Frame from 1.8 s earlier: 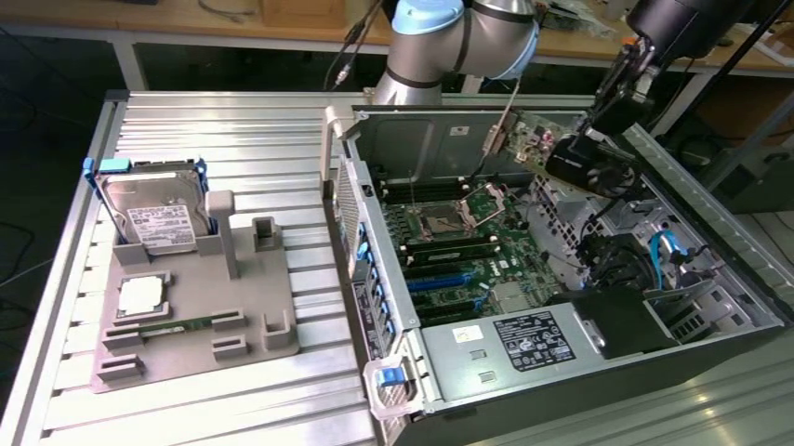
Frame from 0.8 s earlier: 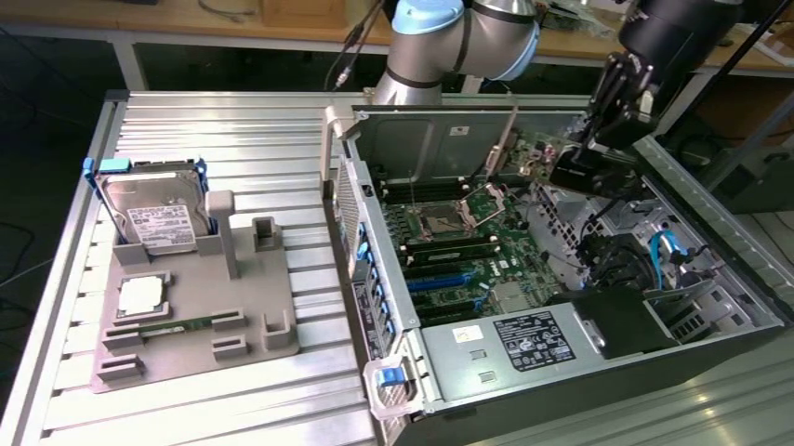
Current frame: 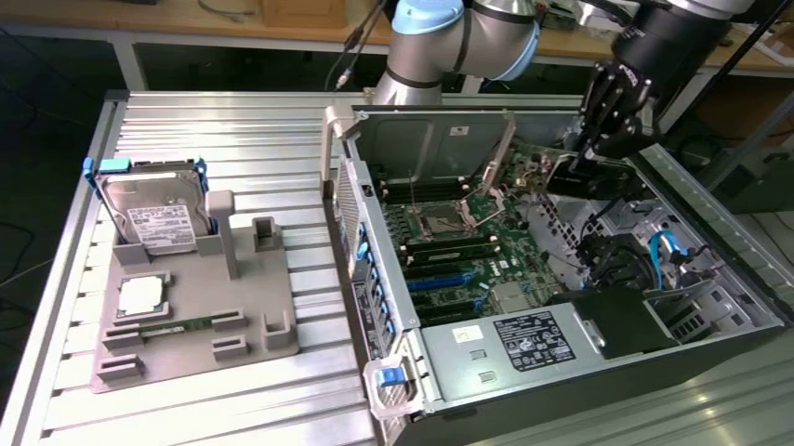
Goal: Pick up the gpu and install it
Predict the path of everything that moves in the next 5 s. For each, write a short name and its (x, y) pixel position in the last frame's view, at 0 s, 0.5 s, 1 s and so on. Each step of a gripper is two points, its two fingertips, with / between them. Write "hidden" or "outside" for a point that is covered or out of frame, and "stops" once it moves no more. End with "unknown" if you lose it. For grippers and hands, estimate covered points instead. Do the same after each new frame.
graphics card: (562, 171) (558, 175) (553, 180) (547, 183) (540, 186) (534, 189) (528, 191) (523, 193) (517, 195) (509, 199) (501, 206)
gripper: (576, 158)/(579, 168) (573, 162)/(577, 172) (568, 167)/(573, 177) (555, 171)/(560, 181) (553, 172)/(557, 183) (550, 173)/(555, 184) (546, 174)/(552, 184) (540, 175)/(546, 185) (531, 177)/(537, 188) (522, 183)/(528, 193) (515, 190)/(520, 201)

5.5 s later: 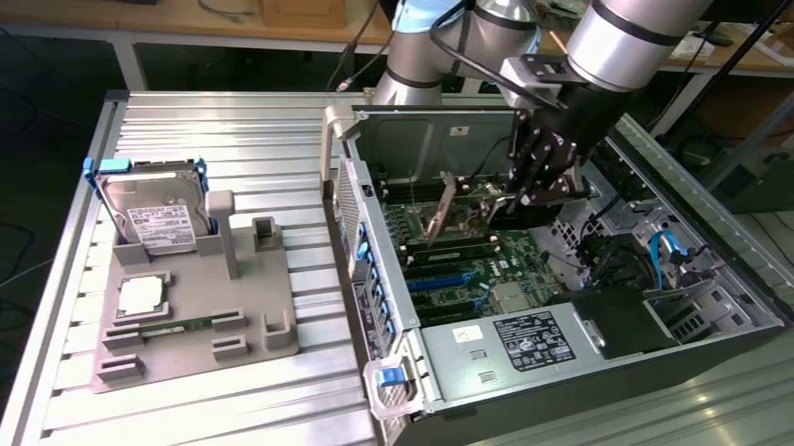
graphics card: (494, 212) (480, 218) (468, 224) (464, 229) (462, 234) (459, 239) (457, 243) (455, 246) (452, 249) stops
gripper: (510, 198)/(515, 209) (493, 205)/(498, 216) (478, 212)/(482, 223) (474, 218)/(478, 229) (471, 223)/(476, 234) (469, 229)/(474, 240) (467, 234)/(471, 245) (465, 237)/(469, 247) (462, 237)/(466, 248) (460, 240)/(464, 251) (458, 245)/(462, 256)

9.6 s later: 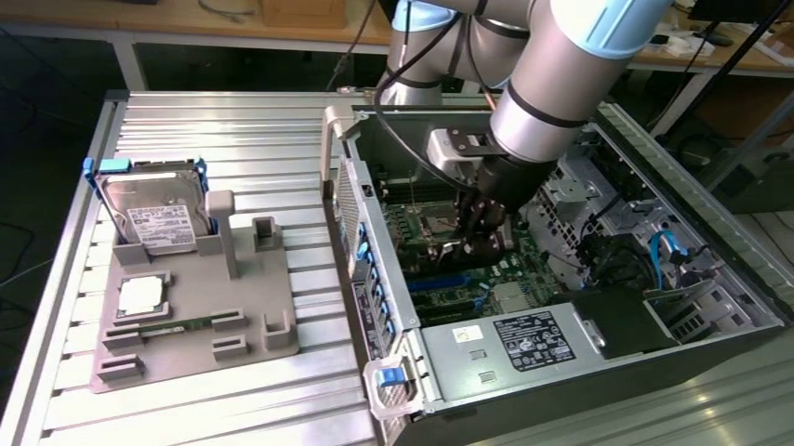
gripper: (458, 243)/(462, 254) (460, 246)/(464, 257) (459, 248)/(463, 259) (456, 249)/(460, 260) (454, 251)/(458, 262) (452, 252)/(456, 263) (449, 253)/(453, 264) stops

